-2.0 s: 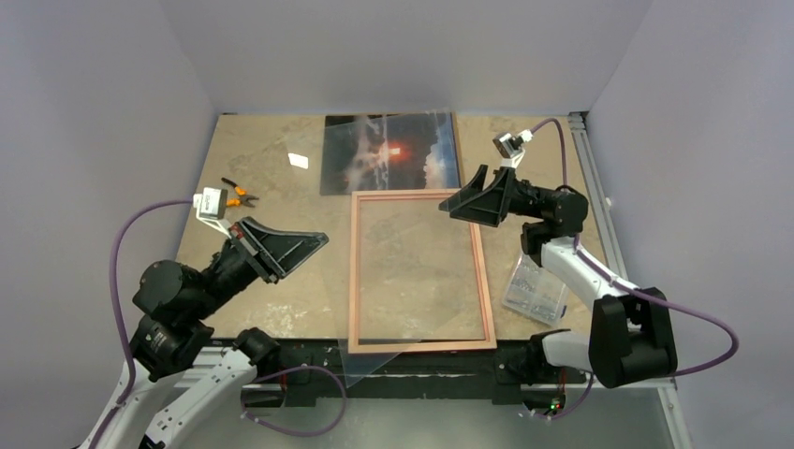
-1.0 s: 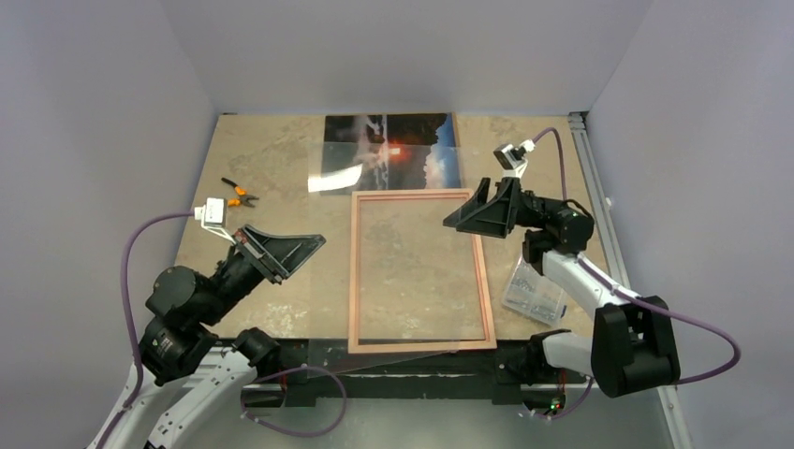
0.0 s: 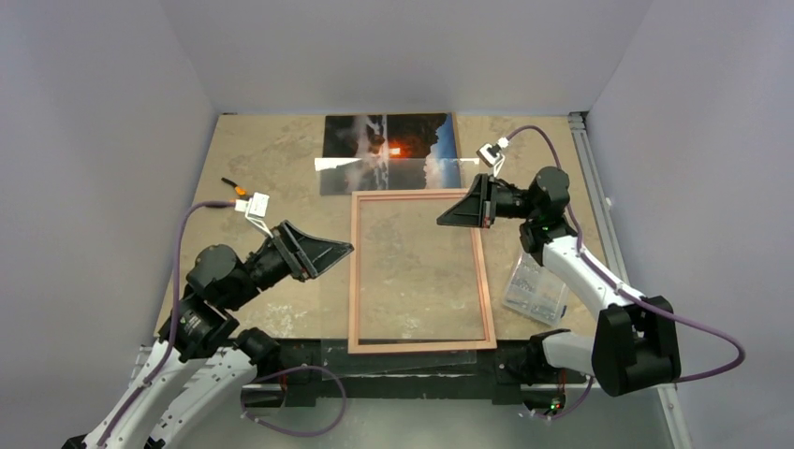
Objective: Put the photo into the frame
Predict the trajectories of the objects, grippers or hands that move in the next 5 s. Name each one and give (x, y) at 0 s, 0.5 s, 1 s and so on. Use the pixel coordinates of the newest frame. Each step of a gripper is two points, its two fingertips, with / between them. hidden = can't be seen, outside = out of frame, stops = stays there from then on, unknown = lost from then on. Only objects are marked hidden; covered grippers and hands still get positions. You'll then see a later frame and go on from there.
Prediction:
clear acrylic sheet: (397, 254) (396, 254) (388, 252) (373, 248) (370, 237) (366, 232) (371, 234) (393, 237) (409, 243) (415, 249) (415, 254)
robot's left gripper: (341, 247)/(350, 245) (351, 254)/(351, 254) (338, 248)/(338, 248) (330, 242)/(330, 242) (327, 242)/(327, 242) (325, 244)/(325, 244) (316, 249)/(326, 243) (288, 276)/(314, 258) (324, 278)/(346, 268) (347, 287)/(359, 281) (346, 288)/(352, 286)
robot's right gripper: (438, 220)/(438, 220) (438, 216)/(438, 216) (435, 225)/(428, 234) (420, 247)/(411, 254) (423, 235)/(415, 236) (418, 226)/(417, 226) (417, 230)/(417, 230) (432, 211)/(432, 211) (450, 210)/(450, 210) (455, 213)/(455, 213) (454, 221)/(454, 221)

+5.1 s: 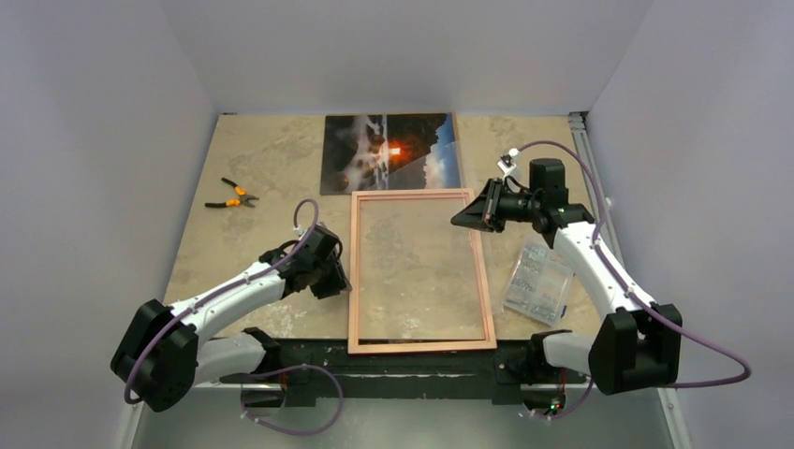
robot's right gripper: (453, 220)/(453, 220) (451, 225)/(451, 225) (450, 221)/(450, 221) (449, 217)/(449, 217) (442, 224)/(442, 224) (440, 232)/(440, 232) (440, 232)/(440, 232) (442, 234)/(442, 234) stops

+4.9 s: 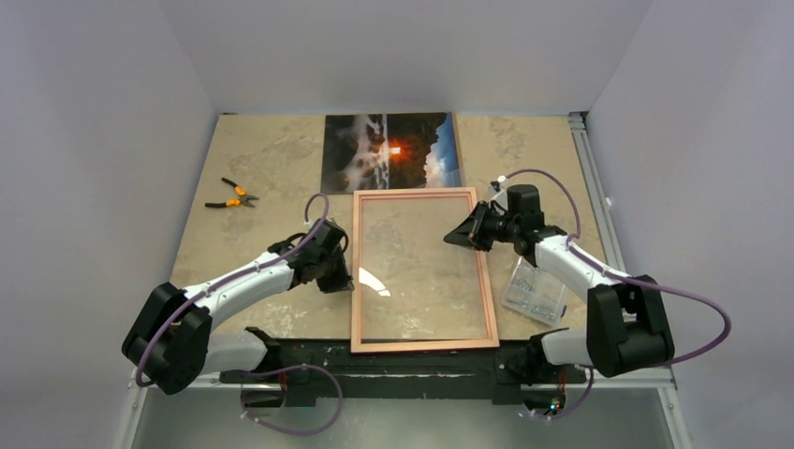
robot's left gripper: (351, 287)/(351, 287) (352, 287)/(352, 287) (352, 287)/(352, 287) (354, 286)/(354, 286) (354, 286)/(354, 286) (342, 291)/(358, 285) (352, 283)/(366, 280) (356, 278)/(369, 277) (354, 226)/(381, 220) (315, 172)/(336, 155) (306, 176)/(328, 160)
robot's right gripper: (445, 238)/(445, 238) (443, 244)/(447, 247) (439, 248)/(455, 259) (445, 248)/(470, 259) (456, 240)/(485, 248) (463, 236)/(493, 246) (469, 235)/(498, 246) (470, 235)/(498, 246) (463, 200)/(490, 211) (450, 146)/(474, 159) (446, 151)/(464, 162)

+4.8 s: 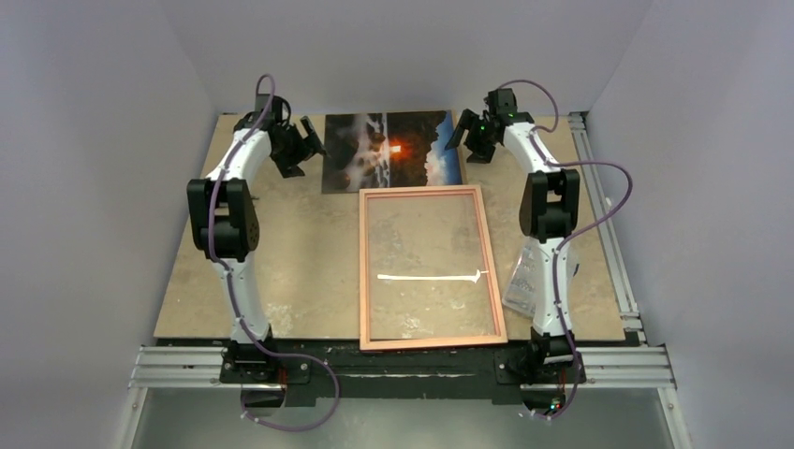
sunset photo: (391, 151) (391, 151) (386, 151) (376, 151) (370, 150) (368, 150) (369, 151) (370, 151) (370, 150) (373, 147) (379, 142)
robot's left gripper: (306, 172)/(328, 156) (306, 184)/(329, 169) (312, 185)/(333, 171) (320, 183)/(335, 173) (315, 176)/(322, 170) (326, 144)/(326, 144) (315, 182)/(334, 169) (288, 185)/(307, 168) (293, 178)/(310, 160) (321, 170)/(330, 156) (326, 163)/(331, 154)
robot's right gripper: (447, 147)/(466, 158) (445, 152)/(461, 163) (438, 154)/(454, 164) (427, 157)/(441, 168) (425, 159)/(438, 170) (430, 146)/(444, 157) (433, 156)/(450, 166) (428, 152)/(445, 163) (427, 151)/(443, 163) (418, 152)/(431, 165) (414, 154)/(425, 167)

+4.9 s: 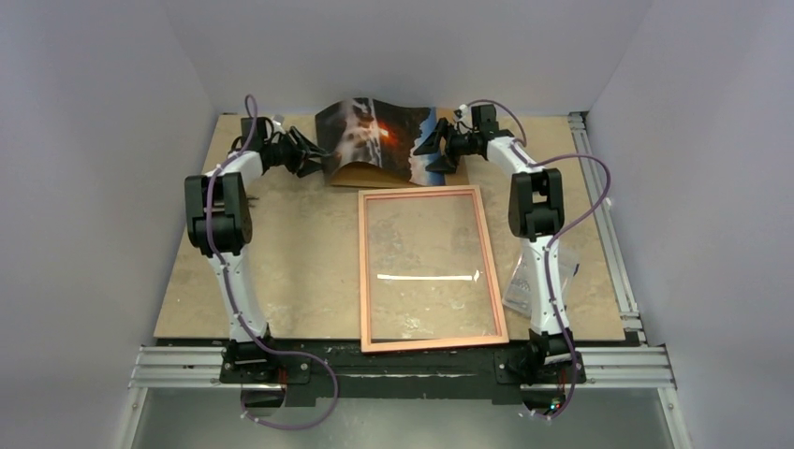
sunset photo: (378, 141) (381, 145) (381, 160) (384, 188) (387, 202) (384, 206) (391, 200) (410, 203) (434, 219) (436, 239) (429, 245)
robot's left gripper: (326, 164)/(330, 154) (336, 160)/(339, 156) (332, 170)/(332, 170) (359, 232)/(359, 232) (382, 254)/(382, 254) (395, 260)/(395, 260) (365, 269)/(388, 255) (348, 265)/(376, 254) (355, 263)/(383, 251) (369, 260)/(392, 246) (386, 260)/(396, 250)
robot's right gripper: (414, 154)/(425, 167) (415, 151)/(425, 164) (418, 165)/(429, 178) (430, 195)/(446, 210) (424, 248)/(439, 267) (411, 242)/(412, 244) (419, 229)/(419, 229) (458, 182)/(458, 182) (470, 189)/(470, 189) (419, 267)/(419, 267) (402, 269)/(402, 269)

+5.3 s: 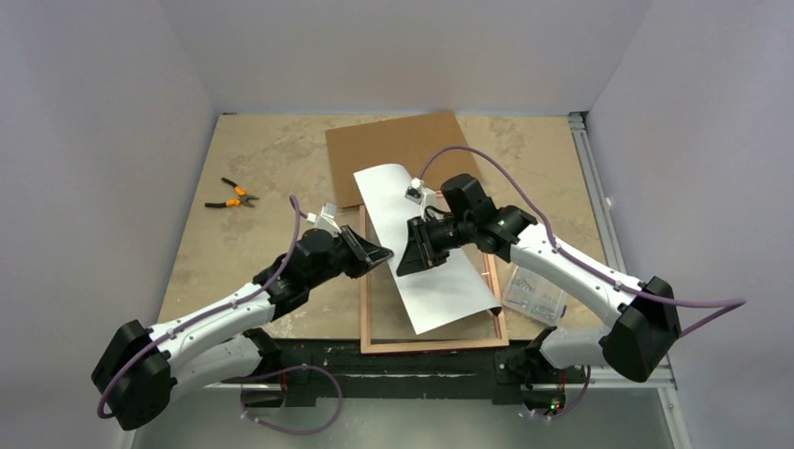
sunset photo: (426, 248) (403, 261) (378, 277) (383, 277) (403, 269) (423, 267) (432, 266) (436, 265) stops
robot's left gripper: (389, 252)/(390, 252) (360, 262)/(360, 262) (320, 284)/(320, 284) (326, 275)/(326, 275) (354, 260)/(354, 260) (373, 252)/(373, 252) (384, 253)/(384, 253) (397, 247)/(397, 247) (401, 240)/(401, 240) (396, 251)/(396, 251) (411, 245)/(411, 245)
robot's right gripper: (398, 271)/(399, 271) (386, 271)/(400, 264) (408, 245)/(430, 245) (434, 246)/(458, 251) (438, 241)/(464, 245) stops

